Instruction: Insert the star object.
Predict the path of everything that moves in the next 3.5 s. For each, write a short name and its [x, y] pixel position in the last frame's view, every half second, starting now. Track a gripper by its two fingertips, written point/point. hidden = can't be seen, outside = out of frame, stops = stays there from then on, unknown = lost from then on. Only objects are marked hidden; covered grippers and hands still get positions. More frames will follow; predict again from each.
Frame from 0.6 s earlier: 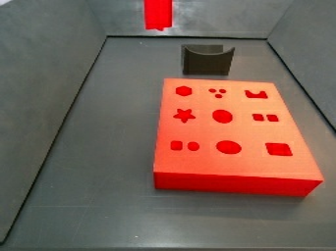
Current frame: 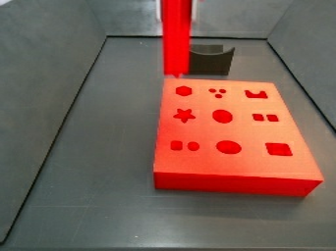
red star-shaped peg: [176, 36] [187, 55] [197, 74] [197, 85] [192, 88] [188, 91] [183, 101] [175, 108]
red block with shaped holes: [232, 134] [232, 134] [232, 134] [232, 134] [232, 134] [232, 134] [228, 136] [221, 138]
robot gripper: [160, 20]/[193, 21] [171, 43]/[203, 45] [182, 65]/[212, 69] [184, 76]/[212, 82] [179, 79]/[206, 86] [176, 82]/[202, 90] [170, 93]/[196, 100] [162, 102]/[187, 108]

